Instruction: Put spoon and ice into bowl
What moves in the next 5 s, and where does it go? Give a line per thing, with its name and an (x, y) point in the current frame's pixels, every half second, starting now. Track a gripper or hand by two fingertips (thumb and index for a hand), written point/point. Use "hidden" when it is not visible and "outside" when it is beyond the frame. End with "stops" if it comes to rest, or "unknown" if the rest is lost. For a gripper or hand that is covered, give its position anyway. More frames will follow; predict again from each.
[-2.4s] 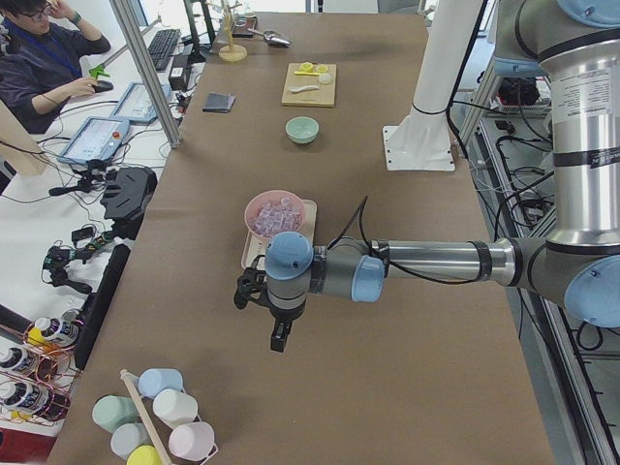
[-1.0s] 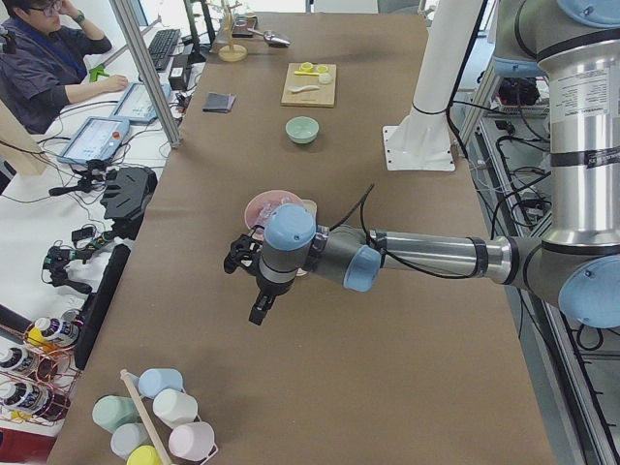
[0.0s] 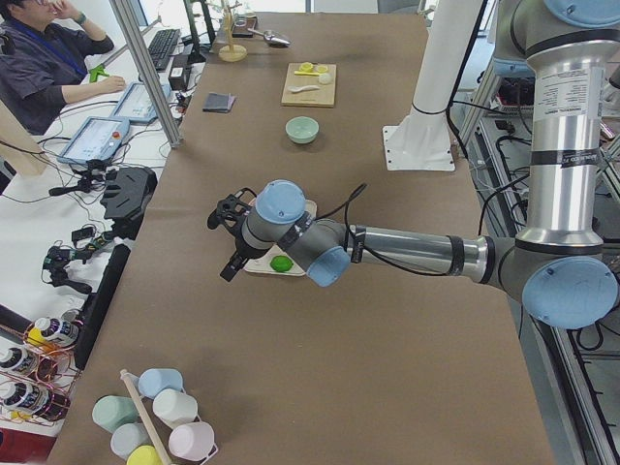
hand on the left: (117, 78)/(126, 81) (117, 78)/(126, 81) (117, 78)/(126, 81) (117, 78)/(126, 81) (117, 78)/(126, 81) (117, 78)/(126, 81) (128, 73)/(138, 75) (133, 71)/(142, 73) stops
robot's left gripper: (229, 273)/(250, 248) (244, 243)/(260, 217) (261, 218)/(273, 194) (267, 215)/(278, 192) (265, 220)/(272, 204) (262, 224)/(269, 208) (263, 227)/(270, 212) (265, 228)/(272, 213) (267, 230)/(274, 217) (268, 225)/(271, 219) (269, 216)/(272, 212)
robot's right gripper: (300, 2)/outside (293, 22)/(291, 14) (291, 39)/(292, 31) stops

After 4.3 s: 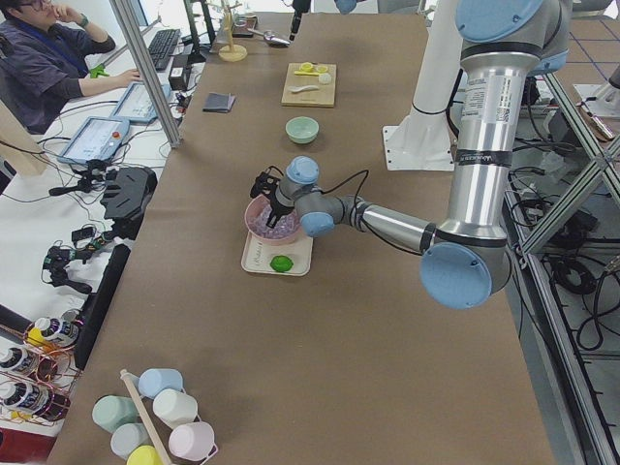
clear ice cube: (270, 227) (271, 219) (271, 210) (272, 190) (273, 170) (289, 146) (297, 137) (301, 133) hidden hidden hidden
robot's left gripper: (268, 228)/(273, 218) (268, 221)/(271, 216) (269, 207)/(272, 203) (267, 193)/(269, 189) (266, 168)/(268, 163) (285, 140)/(286, 135) (295, 128)/(296, 124) (296, 129)/(297, 124) (296, 135)/(301, 115) (273, 163)/(283, 142) (237, 232)/(257, 211)
robot's right gripper: (291, 43)/(292, 34) (291, 43)/(292, 34) (291, 43)/(292, 34) (291, 43)/(292, 34) (291, 43)/(292, 34) (291, 43)/(292, 34) (291, 43)/(292, 35) (292, 44)/(293, 35) (292, 45)/(293, 36) (294, 53)/(294, 43) (303, 70)/(300, 59)

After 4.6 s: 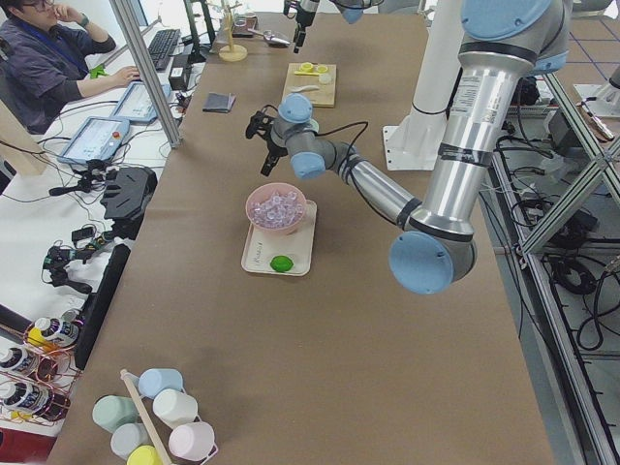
white spoon: (303, 88) (303, 88) (303, 88) (303, 88) (303, 88) (303, 88) (303, 88) (303, 91) (304, 99) (305, 107) (305, 114)
hand on the left: (131, 70)/(140, 71) (123, 71)/(132, 72) (115, 73)/(123, 73) (109, 75)/(115, 74) (109, 75)/(117, 76) stops
robot's left gripper: (265, 175)/(276, 154) (236, 241)/(256, 221) (235, 254)/(256, 233) stops
robot's right gripper: (295, 56)/(295, 46) (305, 75)/(302, 63) (308, 92)/(305, 82) (304, 94)/(302, 87) (305, 92)/(303, 85) (306, 92)/(304, 86) (308, 94)/(307, 90) (308, 94)/(307, 92) (304, 96)/(304, 95) (310, 109)/(310, 107) (318, 120)/(317, 117)

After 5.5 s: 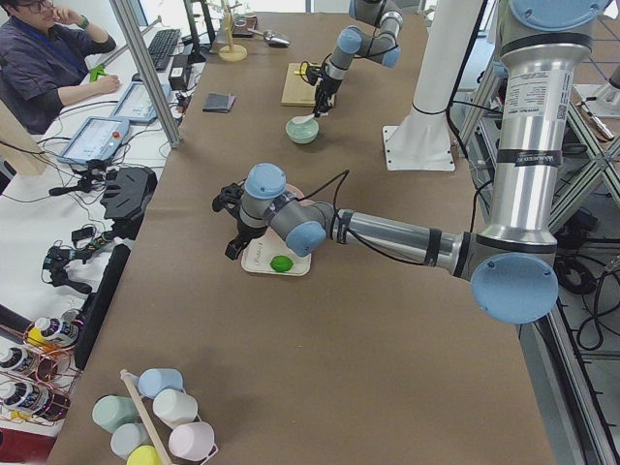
robot's left gripper: (235, 256)/(255, 236) (235, 257)/(255, 236) (239, 275)/(259, 254) (251, 306)/(269, 281) (264, 333)/(283, 303) (278, 343)/(295, 310) (275, 345)/(291, 311) stops
robot's right gripper: (315, 119)/(314, 116) (313, 119)/(310, 107) (292, 96)/(291, 85) (278, 67)/(276, 56) (283, 38)/(279, 27) (296, 19)/(291, 9) (308, 5)/outside (313, 3)/outside (309, 12)/(308, 4) stops

